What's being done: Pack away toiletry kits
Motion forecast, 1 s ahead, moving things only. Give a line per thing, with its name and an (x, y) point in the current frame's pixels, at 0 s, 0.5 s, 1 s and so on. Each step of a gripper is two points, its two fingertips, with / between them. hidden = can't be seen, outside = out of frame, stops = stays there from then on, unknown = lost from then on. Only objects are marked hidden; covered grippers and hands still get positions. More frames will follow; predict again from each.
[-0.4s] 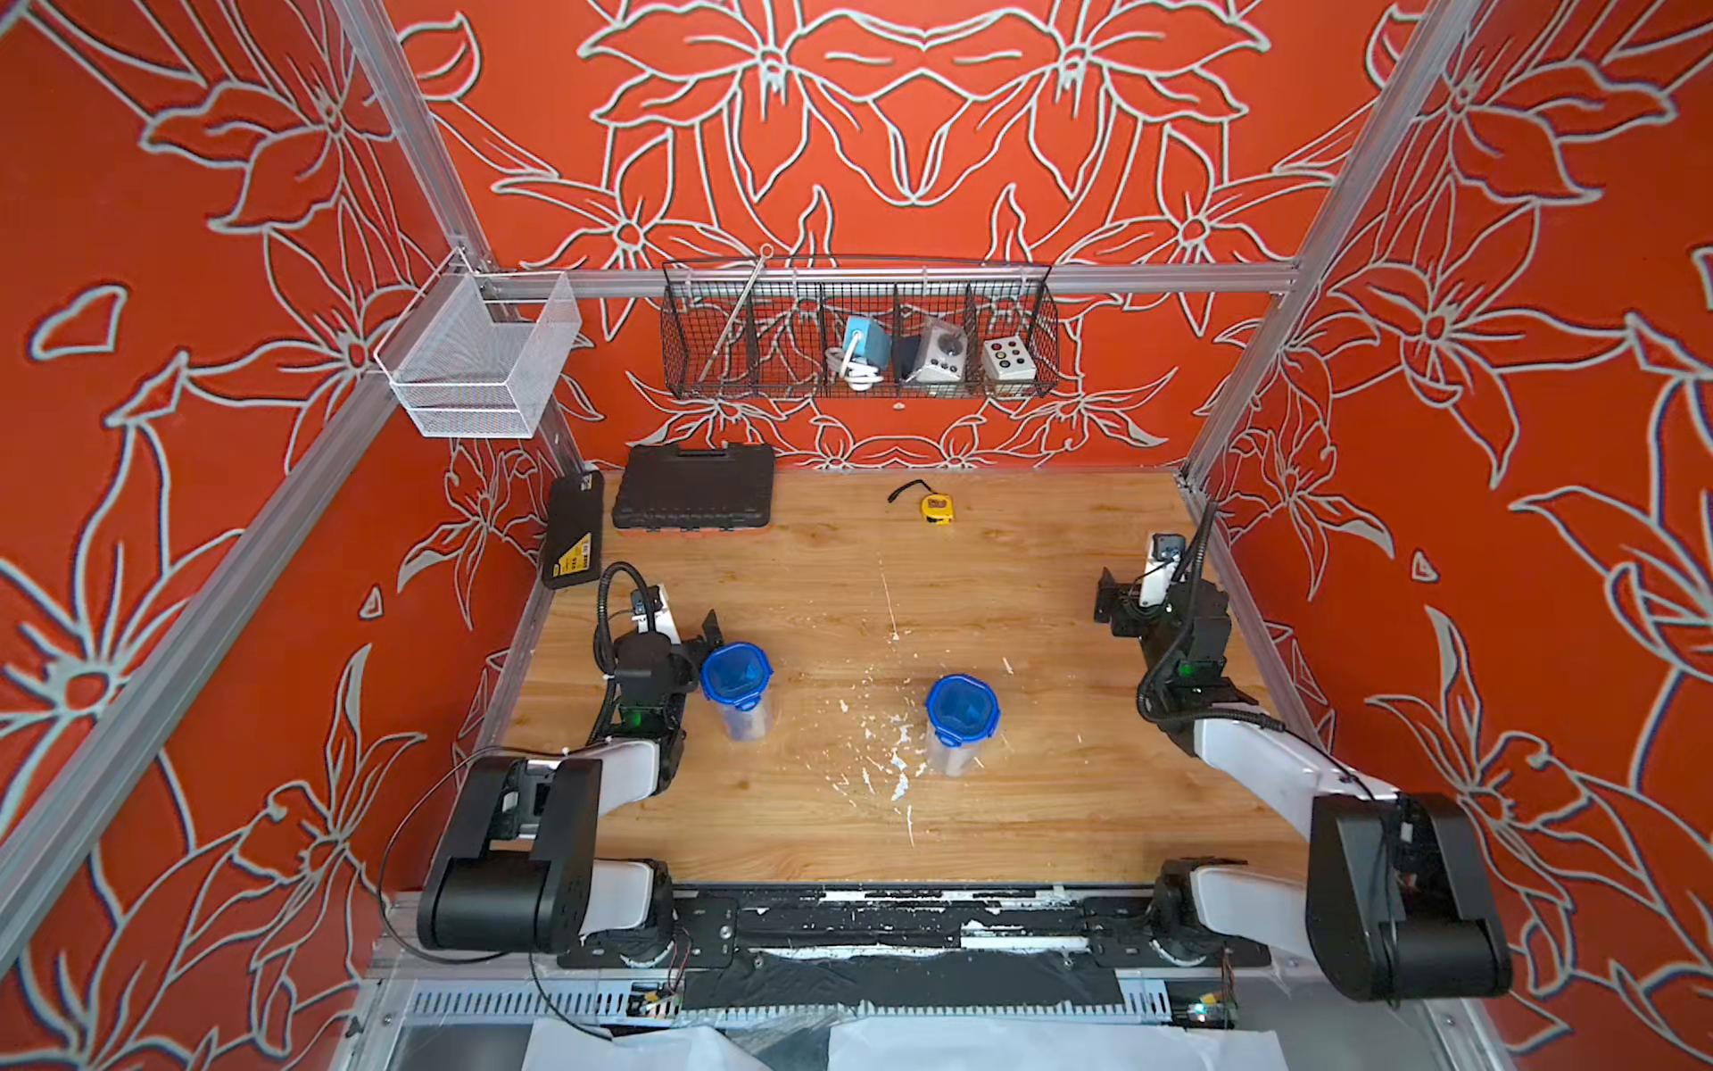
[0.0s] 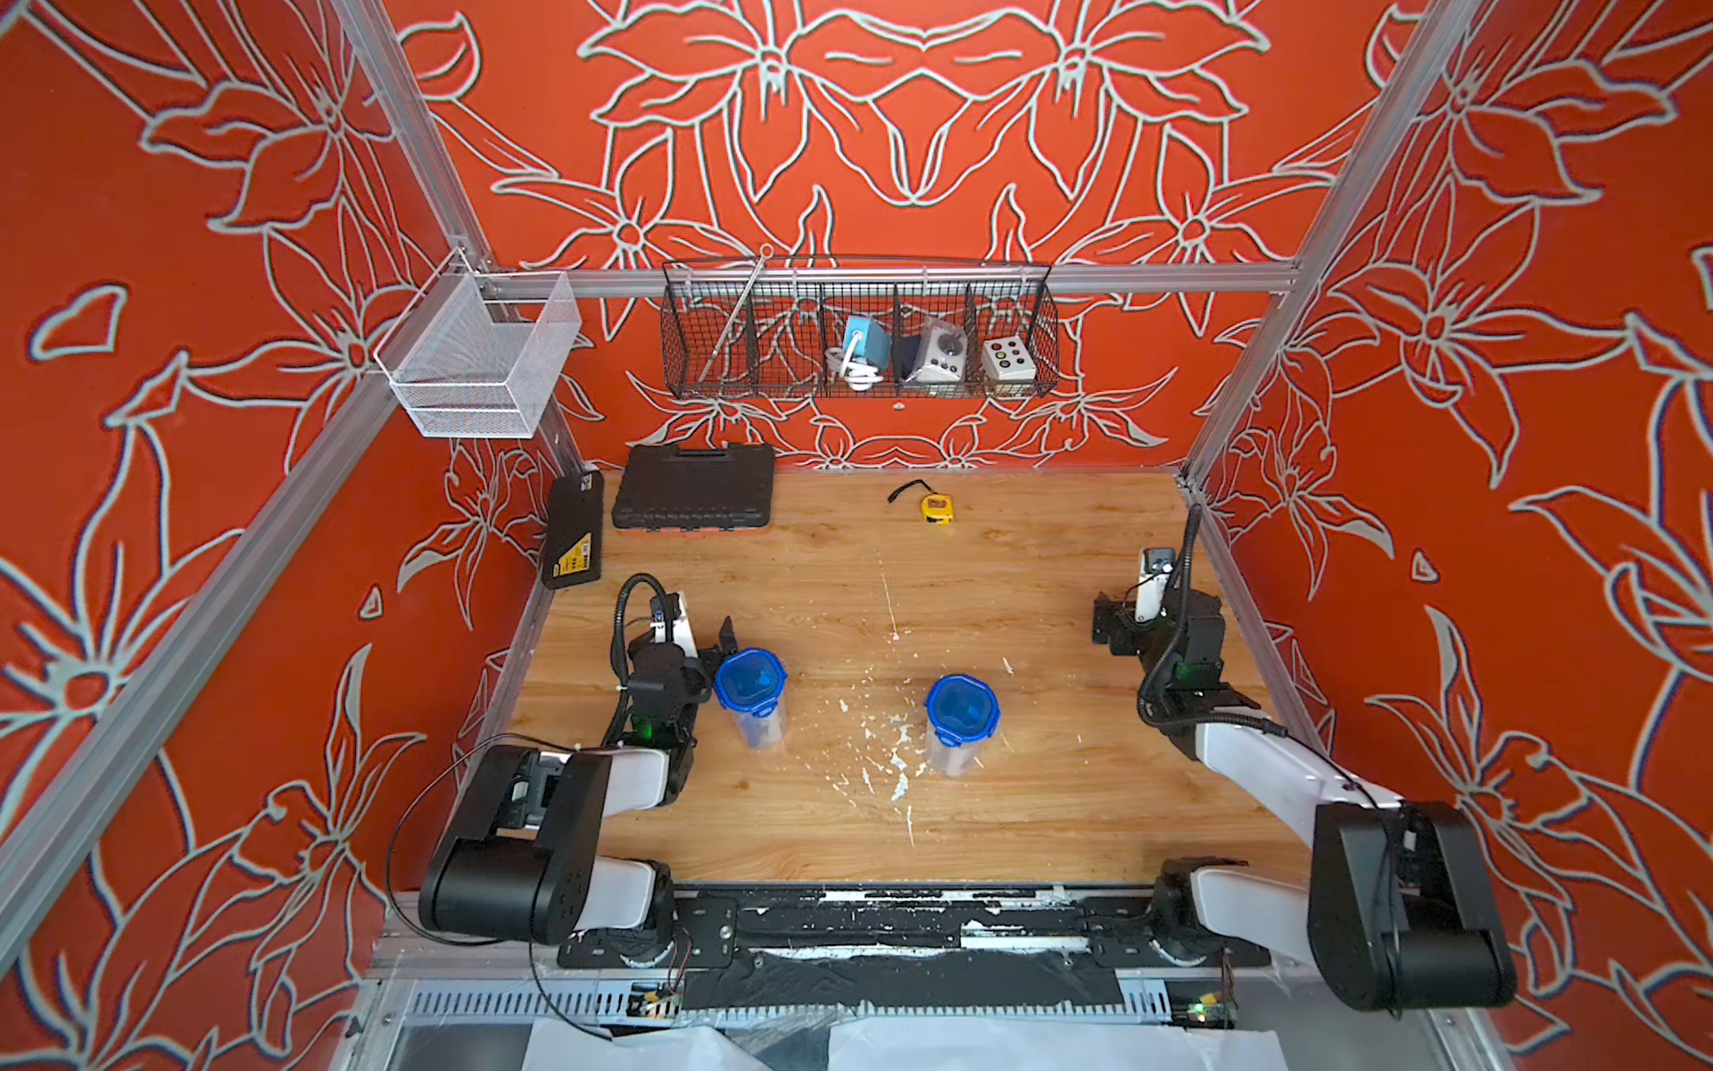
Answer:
robot's right gripper: (1104, 595)/(1173, 595) (1099, 636)/(1167, 639) (1104, 624)/(1172, 628)

